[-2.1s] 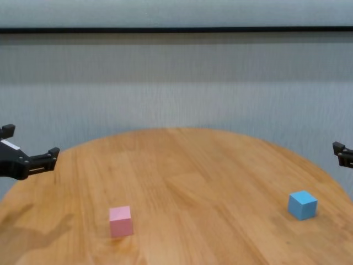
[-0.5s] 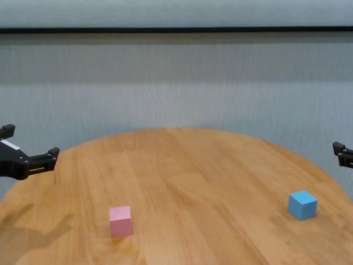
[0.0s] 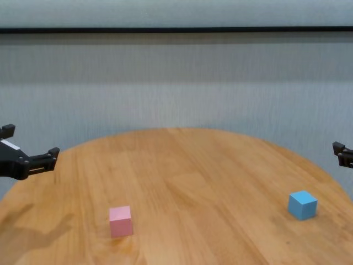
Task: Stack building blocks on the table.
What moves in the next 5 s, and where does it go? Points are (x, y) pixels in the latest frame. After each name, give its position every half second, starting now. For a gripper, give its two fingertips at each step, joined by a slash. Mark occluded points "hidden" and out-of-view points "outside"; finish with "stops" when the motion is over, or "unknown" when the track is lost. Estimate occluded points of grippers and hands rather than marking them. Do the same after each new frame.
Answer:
robot's left gripper: (11, 120)/(53, 143) (15, 108)/(58, 133) (25, 78)/(70, 110) (41, 78)/(86, 116) (82, 124)/(122, 172) (122, 171)/(158, 227) (132, 199)/(166, 255) (137, 214)/outside (148, 227)/outside (152, 234)/outside (145, 237)/outside

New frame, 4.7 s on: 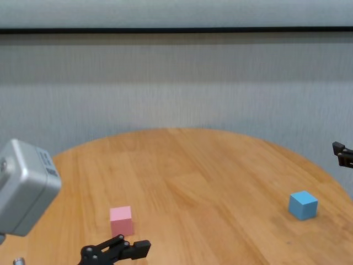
robot's left gripper: (150, 236)/outside (142, 238)/outside (139, 242)/outside (138, 246)/outside (138, 249)/outside (137, 250)/outside (137, 252)/outside (138, 254)/outside (142, 258)/outside (144, 263)/outside (147, 250)/outside

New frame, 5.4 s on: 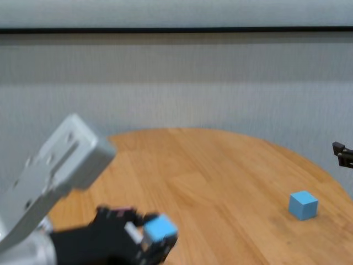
blue cube: (160, 234) (182, 174) (199, 161) (200, 175) (201, 187) (202, 186) (200, 187) (196, 196) (196, 200) (193, 202) (190, 204)
robot's left gripper: (158, 211)/(172, 228) (178, 161)/(193, 174) (193, 147)/(207, 159) (196, 160)/(210, 171) (196, 170)/(210, 180) (197, 170)/(211, 180) (194, 172)/(208, 181) (191, 180)/(205, 190) (191, 185)/(205, 194) (189, 182)/(204, 193) (179, 165)/(204, 182)

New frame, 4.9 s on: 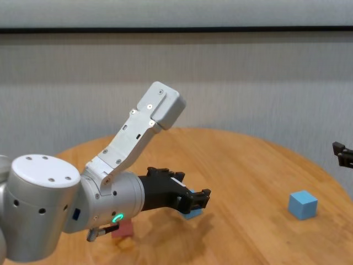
robot's left gripper: (182, 171)/(204, 186) (158, 140)/(191, 161) (132, 117)/(168, 141) (129, 117)/(165, 141) (131, 118)/(167, 142) stops
robot's right gripper: (333, 145)/outside (333, 145)/outside (333, 145)/outside (320, 149)/outside (301, 162)/(344, 150) (290, 173)/(334, 167) (281, 174)/(324, 164) (277, 177)/(319, 160) (279, 183)/(321, 169) (279, 191)/(321, 180) (279, 197)/(320, 186)

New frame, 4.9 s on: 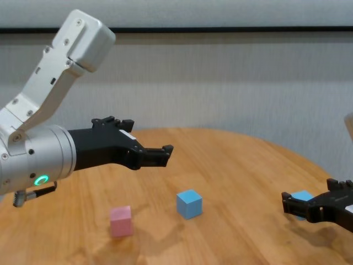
blue cube: (303, 205) (303, 205) (303, 205) (303, 205) (303, 205) (307, 205) (288, 186) (252, 156) (239, 147) (205, 156) (191, 170)
robot's right gripper: (279, 196)/(320, 185) (276, 199)/(316, 188) (273, 198)/(313, 187) (273, 199)/(311, 188) (279, 198)/(308, 190) (289, 197)/(307, 192) (277, 186)/(292, 182) (240, 155)/(255, 150) (215, 142)/(229, 137) (187, 150)/(202, 145) (174, 164)/(189, 159)

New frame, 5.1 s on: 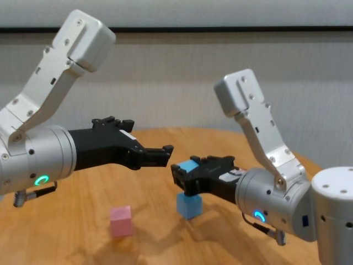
blue cube: (189, 173) (189, 177) (189, 179) (188, 180) (187, 181) (187, 183) (187, 184) (187, 186) stops
robot's right gripper: (173, 167)/(188, 162) (173, 175)/(187, 169) (172, 174)/(186, 167) (170, 174)/(185, 168) (170, 176)/(184, 170) (171, 177)/(185, 171) (171, 178)/(185, 172) (170, 180)/(185, 174) (169, 179)/(189, 169) (172, 160)/(205, 147) (203, 142)/(241, 129)

